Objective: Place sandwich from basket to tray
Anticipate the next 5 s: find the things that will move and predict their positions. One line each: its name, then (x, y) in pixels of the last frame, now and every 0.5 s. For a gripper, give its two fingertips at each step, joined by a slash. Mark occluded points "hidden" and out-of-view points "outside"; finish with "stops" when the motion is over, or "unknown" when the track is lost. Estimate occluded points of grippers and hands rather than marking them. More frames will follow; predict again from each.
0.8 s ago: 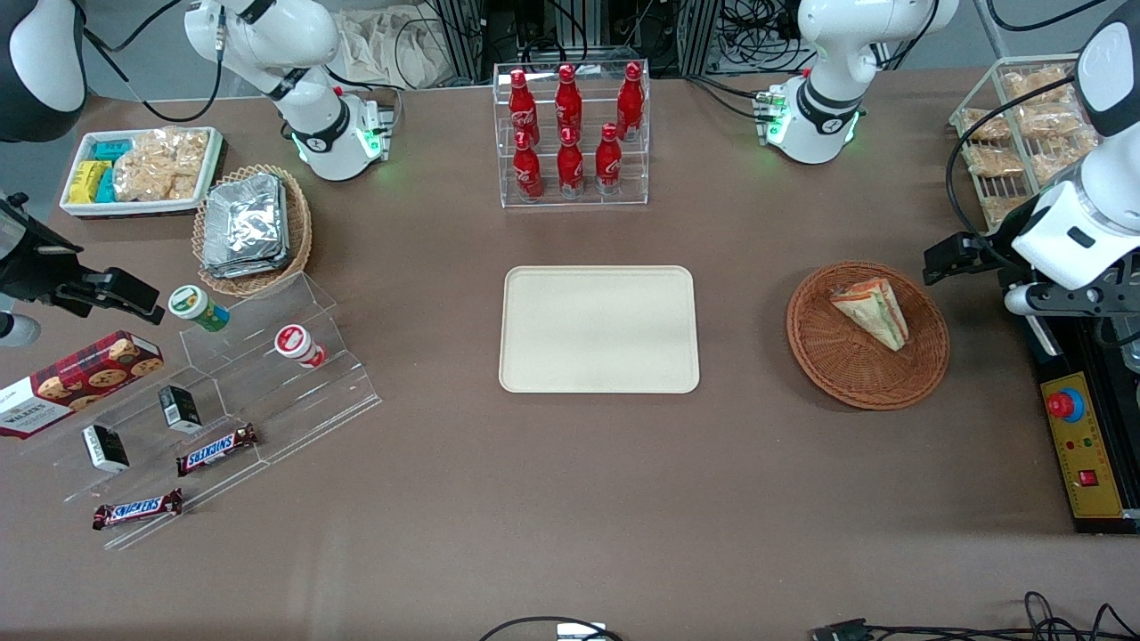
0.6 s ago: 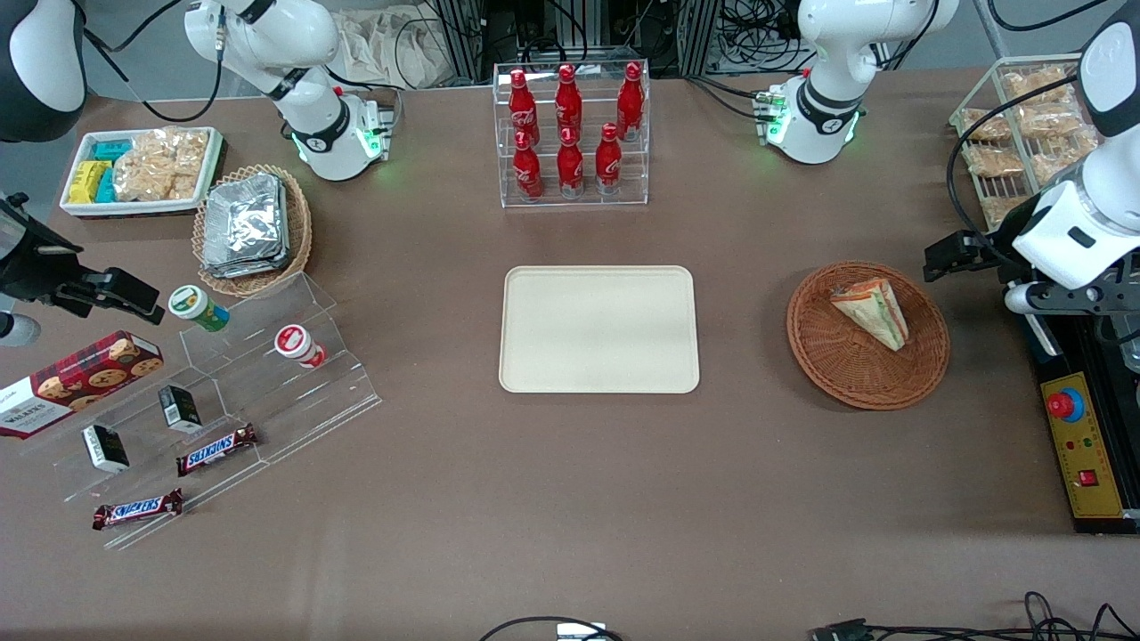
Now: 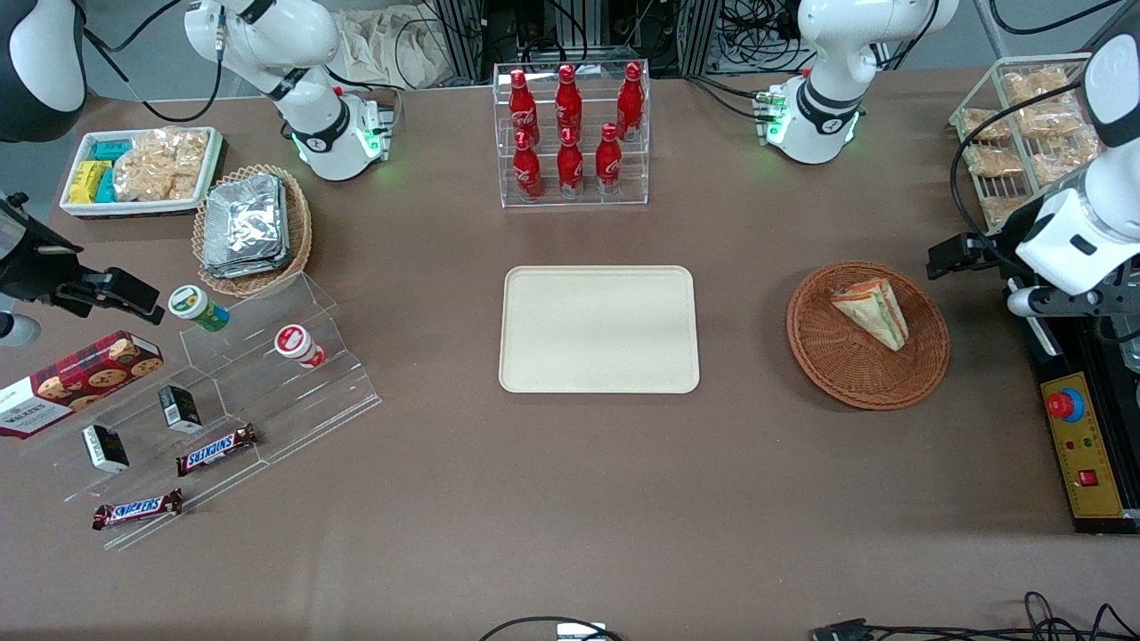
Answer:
wrapped triangular sandwich: (873, 312) (873, 312) (873, 312) (873, 312) (873, 312) (873, 312) (873, 312) (871, 313) (861, 320) (814, 330) (754, 334)
gripper: (931, 274)/(999, 272) (945, 289)/(1004, 277) (915, 293)/(964, 271) (900, 302)/(943, 278) (882, 311)/(918, 286) (869, 318)/(902, 291) (859, 319)/(891, 293) (863, 314)/(876, 303) (857, 311)/(870, 305) (811, 314)/(823, 312) (741, 310)/(753, 311)

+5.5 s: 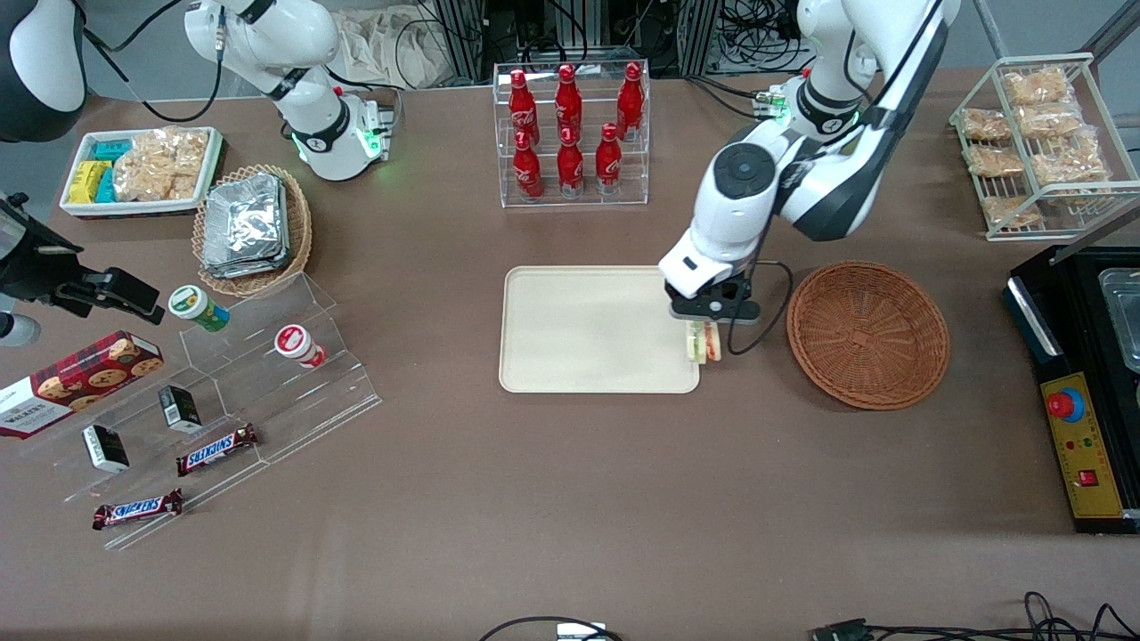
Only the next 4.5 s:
wrapped triangular sandwich: (702, 337) (667, 341) (652, 338) (650, 332) stops
gripper: (694, 310)/(705, 311) (658, 319)/(668, 320) (648, 319)/(657, 320) (645, 317)/(660, 319) (631, 317)/(676, 321) (665, 347)/(715, 346) (718, 378)/(772, 367) (761, 396)/(815, 378) (796, 391)/(851, 373) (862, 362)/(924, 349)

